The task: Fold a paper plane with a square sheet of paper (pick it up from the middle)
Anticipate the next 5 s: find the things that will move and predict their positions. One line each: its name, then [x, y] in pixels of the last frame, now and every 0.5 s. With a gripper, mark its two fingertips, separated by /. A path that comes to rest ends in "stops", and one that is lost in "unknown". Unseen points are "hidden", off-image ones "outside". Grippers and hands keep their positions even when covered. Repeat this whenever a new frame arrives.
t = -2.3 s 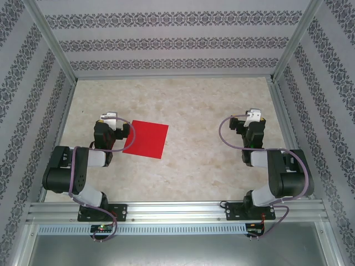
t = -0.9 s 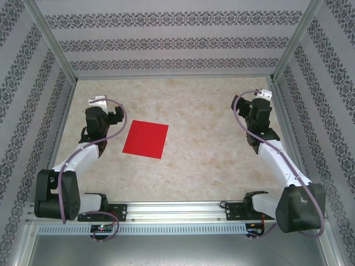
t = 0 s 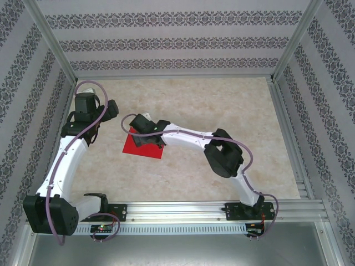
red paper sheet: [146, 139] [153, 140] [161, 142] [177, 141] [177, 141] [184, 144] [186, 146] [186, 146] [184, 146] [179, 146] [175, 146]
robot's left gripper: [91, 114]/[112, 106] [91, 115]/[111, 107] [92, 115]/[112, 107] [95, 116]/[115, 108] [96, 116]/[115, 108] [98, 116]/[117, 109] [98, 117]/[118, 110] [100, 117]/[119, 111] [100, 118]/[119, 111] [101, 119]/[120, 112] [105, 119]/[123, 113]
robot's right gripper: [139, 139]/[157, 131] [137, 149]/[153, 140] [155, 153]/[168, 142] [163, 143]/[179, 137] [154, 139]/[163, 138] [163, 151]/[173, 150] [175, 140]/[192, 135] [177, 147]/[193, 138] [178, 148]/[192, 141] [179, 148]/[190, 142] [175, 148]/[180, 147]

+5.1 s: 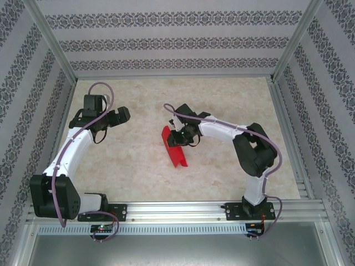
robot's left gripper: [108, 122]/[126, 115] [133, 131]/[148, 125] [140, 132]/[155, 126] [147, 135]/[158, 129] [155, 138]/[161, 135] [159, 137]/[163, 135] [162, 137]/[164, 136] [161, 136]/[163, 135] [156, 130]/[158, 129] [159, 133]/[161, 133] [164, 135]/[165, 135]
robot's right gripper: [169, 146]/[173, 146] [169, 140]/[174, 141] [177, 143]/[185, 143] [175, 144]/[185, 144] stops

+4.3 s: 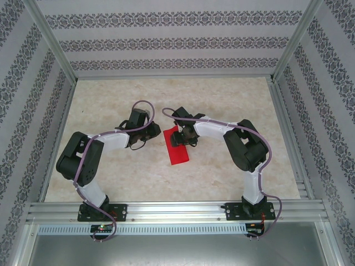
robot's left gripper: [157, 131]/[159, 131] [162, 136]/[163, 136] [167, 135]/[167, 135] stops
robot's right gripper: [175, 146]/[185, 145] [174, 147]/[185, 145] [174, 147]/[185, 145] [175, 147]/[185, 145] [173, 144]/[185, 143] [175, 134]/[182, 135] [171, 139]/[173, 139] [173, 139]/[175, 140] [175, 143]/[177, 143] [183, 146]/[184, 146] [175, 135]/[175, 135]

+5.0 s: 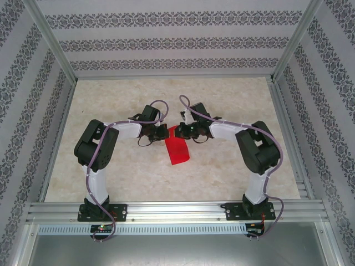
robot's right gripper: [174, 135]/[175, 135] [176, 138]/[176, 138] [183, 132]/[183, 132] [173, 132]/[173, 132] [181, 127]/[181, 127] [174, 126]/[175, 126] [179, 126]/[179, 126] [177, 131]/[177, 131] [179, 146]/[179, 146] [180, 150]/[180, 150] [187, 154]/[187, 154]

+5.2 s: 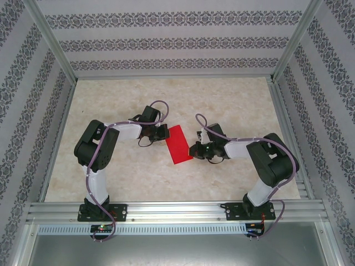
red paper sheet: [178, 145] [178, 145] [178, 145] [172, 144] [167, 142] [164, 139] [164, 140] [169, 143] stops
robot's left gripper: [167, 138]/[168, 138] [168, 137]/[168, 137] [163, 133]/[168, 132] [146, 138]/[155, 134] [131, 144]/[145, 136] [129, 140]/[143, 132] [150, 143]/[160, 139] [170, 150]/[174, 148] [172, 151]/[172, 151] stops
robot's right gripper: [189, 155]/[189, 155] [191, 159]/[191, 159] [185, 145]/[187, 145] [182, 154]/[184, 155] [160, 148]/[163, 150] [168, 125]/[172, 127] [167, 131]/[171, 132] [176, 133]/[179, 134] [176, 138]/[176, 138] [173, 143]/[173, 143] [174, 144]/[174, 144]

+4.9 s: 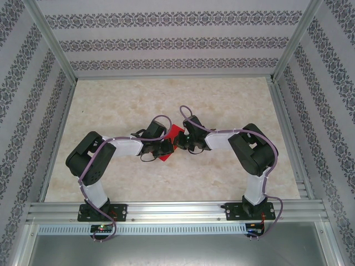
robot's left gripper: [172, 151]/[172, 151] [172, 151]/[172, 151] [172, 151]/[172, 151] [172, 151]/[172, 151] [172, 151]/[172, 151] [172, 151]/[172, 151] [172, 151]/[172, 151] [174, 149]/[174, 149] [174, 150]/[175, 150] [170, 156]/[170, 156] [166, 160]/[166, 160]
robot's right gripper: [173, 144]/[174, 144] [174, 145]/[174, 145] [174, 145]/[174, 145] [176, 142]/[176, 142] [182, 133]/[182, 133] [188, 125]/[188, 125] [176, 139]/[176, 139] stops

